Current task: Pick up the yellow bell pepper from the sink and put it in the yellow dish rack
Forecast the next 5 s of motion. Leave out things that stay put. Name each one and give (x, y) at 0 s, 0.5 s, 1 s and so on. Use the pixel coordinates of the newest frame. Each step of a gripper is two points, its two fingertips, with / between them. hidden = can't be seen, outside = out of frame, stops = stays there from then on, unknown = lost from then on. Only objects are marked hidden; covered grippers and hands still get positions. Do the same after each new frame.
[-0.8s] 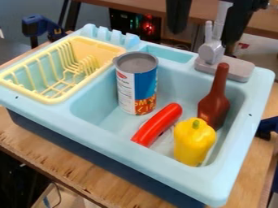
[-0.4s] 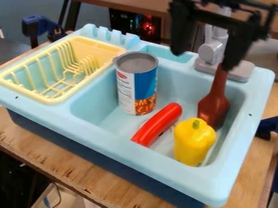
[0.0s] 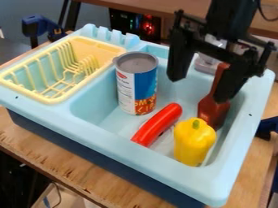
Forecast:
yellow bell pepper: (194, 141) (194, 141) (194, 141) (187, 124) (177, 96) (166, 68) (121, 32) (103, 29) (89, 26) (91, 35) (92, 44)
black robot gripper: (175, 80)/(221, 101) (174, 103)/(217, 124) (175, 118)/(209, 135) (170, 101)/(197, 113) (162, 73)/(184, 81) (154, 44)/(171, 49) (109, 9)/(122, 10) (91, 10)/(103, 11) (80, 9)/(89, 10) (82, 18)/(91, 19) (84, 28)/(93, 28)

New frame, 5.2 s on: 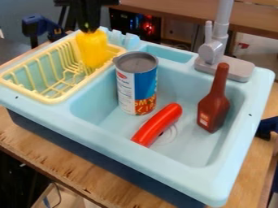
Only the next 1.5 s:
yellow bell pepper: (93, 48) (95, 58) (96, 61) (95, 62)
black robot gripper: (84, 31)/(93, 32) (87, 41)/(96, 42) (89, 45)/(99, 45) (89, 40)/(112, 41)

